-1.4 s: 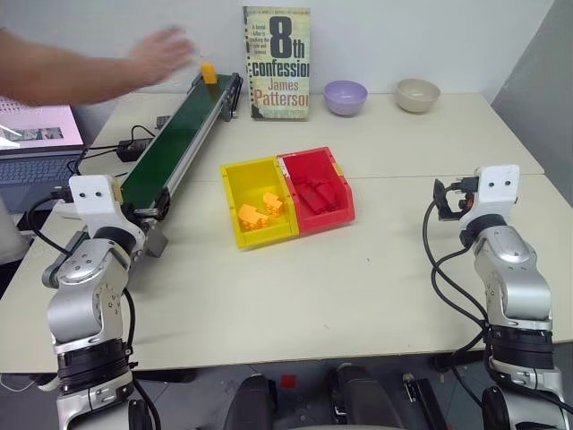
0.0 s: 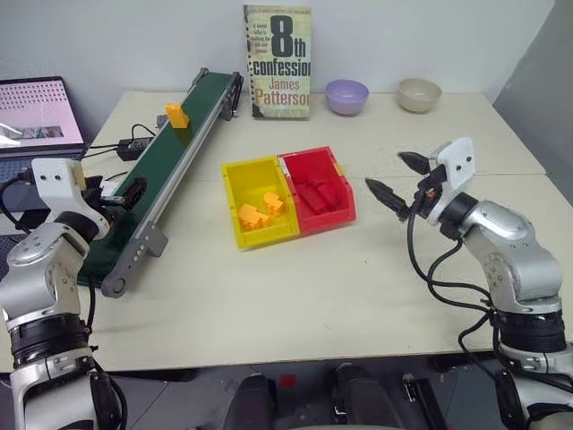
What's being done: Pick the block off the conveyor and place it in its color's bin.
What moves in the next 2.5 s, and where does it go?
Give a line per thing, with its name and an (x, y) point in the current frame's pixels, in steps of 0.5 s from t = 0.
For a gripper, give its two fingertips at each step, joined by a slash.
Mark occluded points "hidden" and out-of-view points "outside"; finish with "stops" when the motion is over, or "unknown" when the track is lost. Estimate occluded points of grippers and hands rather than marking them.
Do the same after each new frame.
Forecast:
yellow-orange toy block: (176, 116) (162, 136) (144, 160) (121, 186) (117, 189) (237, 155)
left gripper: (101, 176)/(143, 178) (108, 171)/(146, 174) (112, 169)/(151, 171) (111, 178)/(149, 181) (124, 180)/(145, 181) (260, 148)/(272, 158)
right gripper: (365, 179)/(397, 153) (325, 209)/(343, 168) (317, 220)/(329, 175) (316, 218)/(328, 172) (317, 211)/(330, 168) (333, 233)/(357, 193)

